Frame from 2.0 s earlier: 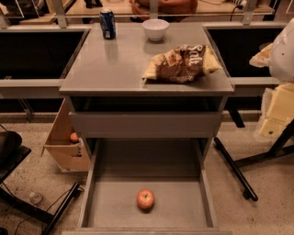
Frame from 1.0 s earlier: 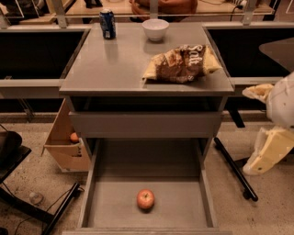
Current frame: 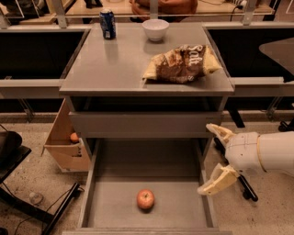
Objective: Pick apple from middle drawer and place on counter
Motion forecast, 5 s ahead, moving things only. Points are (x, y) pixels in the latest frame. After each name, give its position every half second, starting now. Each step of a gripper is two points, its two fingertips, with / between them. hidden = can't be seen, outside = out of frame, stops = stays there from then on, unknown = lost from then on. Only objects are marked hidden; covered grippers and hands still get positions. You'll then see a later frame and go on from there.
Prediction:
red apple: (145, 199) (145, 199) (145, 199) (145, 199) (145, 199) (144, 199) (142, 201) (142, 200) (142, 199) (135, 202) (124, 199)
robot gripper: (207, 126)/(199, 191) (192, 145)/(183, 202) (178, 161)/(170, 212) (167, 170)/(159, 217) (157, 175)/(149, 219) (147, 181)/(140, 218) (137, 189)/(134, 209) (137, 189)/(134, 209) (136, 189)/(133, 208) (127, 192)/(125, 214) (114, 188)/(112, 212)

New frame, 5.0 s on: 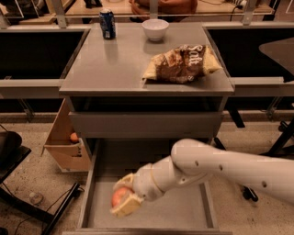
red apple: (124, 199) (124, 168) (125, 137) (122, 104) (115, 68) (108, 52) (98, 50) (92, 61) (89, 65) stops
robot gripper: (114, 188)/(112, 212) (114, 155)/(110, 178) (115, 122)/(107, 145) (113, 90)/(104, 110) (106, 57)/(98, 71) (97, 43)/(90, 51) (89, 41)/(82, 47) (83, 52)/(76, 57) (80, 56)/(73, 61) (79, 56)/(73, 61) (81, 54)/(71, 64)

